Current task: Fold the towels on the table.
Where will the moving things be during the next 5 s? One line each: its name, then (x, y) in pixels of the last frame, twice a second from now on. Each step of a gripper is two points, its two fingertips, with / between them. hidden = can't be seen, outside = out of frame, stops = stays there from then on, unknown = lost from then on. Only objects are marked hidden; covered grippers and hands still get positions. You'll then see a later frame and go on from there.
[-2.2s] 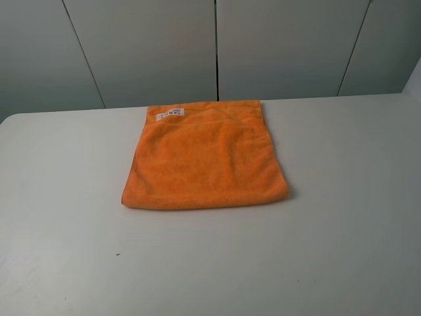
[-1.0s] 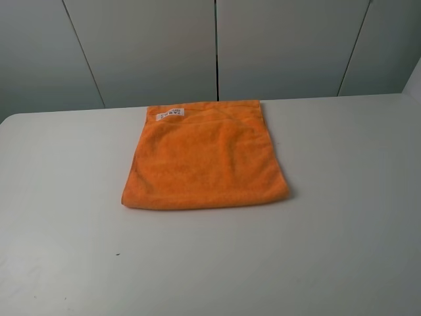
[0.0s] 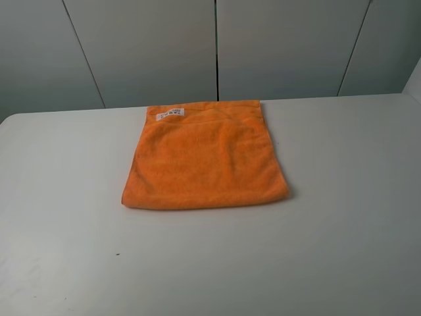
left gripper: outside (54, 159)/(58, 150) (60, 174)/(90, 169) (72, 192)/(110, 190) (87, 208)/(119, 207) (98, 217)/(127, 216) (102, 220)/(130, 220) (103, 221)/(130, 220) (104, 222)/(131, 220) (107, 220)/(133, 216) (112, 218)/(136, 203)
right gripper: outside (379, 183)/(372, 171) (356, 199)/(323, 198) (337, 209)/(300, 212) (324, 212)/(293, 215) (315, 211)/(287, 217) (310, 213)/(285, 220) (309, 216)/(285, 224) (308, 218)/(285, 226) (306, 218)/(283, 224) (303, 217)/(277, 209)

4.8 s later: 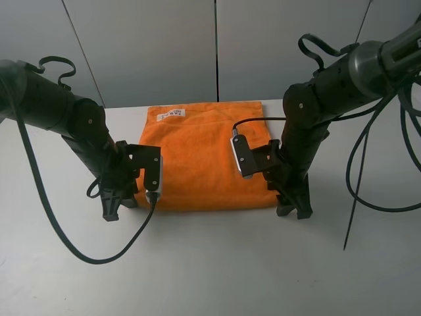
orange towel: (207, 159) (208, 161) (208, 166) (203, 169) (198, 172) (194, 170) (191, 165) (188, 160) (191, 158) (196, 154) (198, 154)
left gripper: (111, 219)/(136, 205) (115, 218)/(136, 201) (115, 219)/(131, 203) (99, 220)/(117, 200) (83, 221)/(102, 198) (79, 213)/(97, 187) (88, 196)/(100, 168) (97, 182)/(103, 150) (108, 176)/(110, 142) (122, 171)/(120, 137) (134, 165)/(130, 134)
right gripper: (304, 217)/(278, 214) (302, 218)/(275, 204) (302, 219)/(277, 207) (299, 214)/(275, 203) (297, 209)/(272, 199) (292, 196)/(269, 184) (285, 176)/(264, 159) (279, 160)/(259, 140) (277, 159)/(259, 136) (279, 154)/(264, 131) (279, 158)/(265, 134)

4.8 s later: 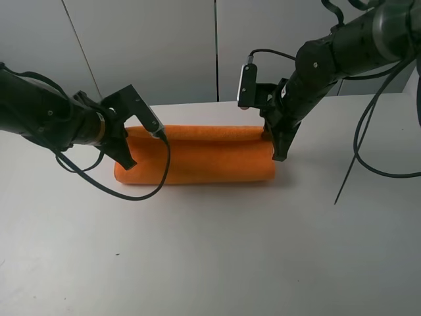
left gripper: (131, 167)/(127, 135) (140, 163)/(136, 133) (143, 165)/(138, 136) (139, 164)/(137, 141) (146, 152)/(143, 134) (146, 151)/(135, 138) (141, 155)/(122, 147) (139, 161)/(115, 157) (139, 164)/(115, 161) stops
right gripper: (278, 160)/(264, 136) (279, 155)/(266, 130) (278, 156)/(266, 132) (281, 162)/(269, 149) (280, 143)/(264, 137) (272, 136)/(271, 133) (260, 136)/(284, 134) (254, 133)/(291, 134) (254, 139)/(292, 146) (250, 151)/(287, 163) (242, 150)/(281, 164)

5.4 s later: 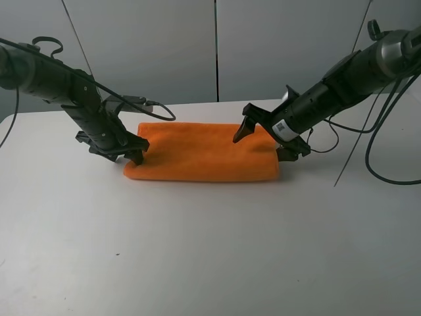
orange towel: (203, 153) (202, 153) (201, 153) (197, 153) (193, 153) (188, 152) (175, 152) (167, 153) (164, 154) stops
left gripper: (139, 164)/(115, 161) (139, 164)/(115, 161) (139, 164)/(115, 161) (139, 164)/(114, 162) (137, 165)/(113, 162) (136, 166)/(111, 162) (136, 166)/(111, 162) (136, 166)/(111, 162) (136, 166)/(111, 162) (136, 166)/(110, 162) (128, 154)/(101, 149)
right gripper: (234, 142)/(276, 158) (228, 143)/(270, 157) (222, 143)/(265, 156) (226, 152)/(253, 157) (232, 158)/(243, 155) (223, 143)/(233, 140) (193, 138)/(204, 136) (172, 141)/(183, 140) (163, 147)/(173, 145) stops

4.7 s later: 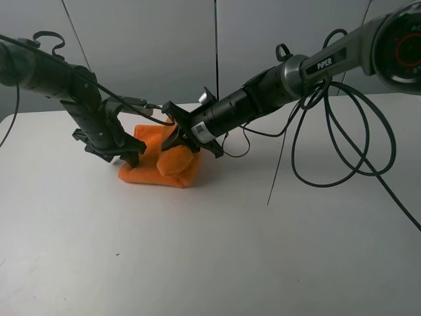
left gripper: (136, 166)/(110, 162) (122, 144)/(93, 138) (91, 85)/(59, 84) (74, 46)/(39, 47) (68, 26)/(31, 26) (65, 29)/(27, 29) (61, 42)/(22, 41) (32, 61)/(1, 57) outside outside outside
right gripper: (162, 149)/(172, 148) (162, 149)/(173, 148) (154, 144)/(180, 152) (141, 123)/(175, 141) (121, 107)/(158, 133) (99, 116)/(142, 137) (117, 126)/(162, 131) (225, 106)/(267, 112) (313, 101)/(316, 89) outside outside

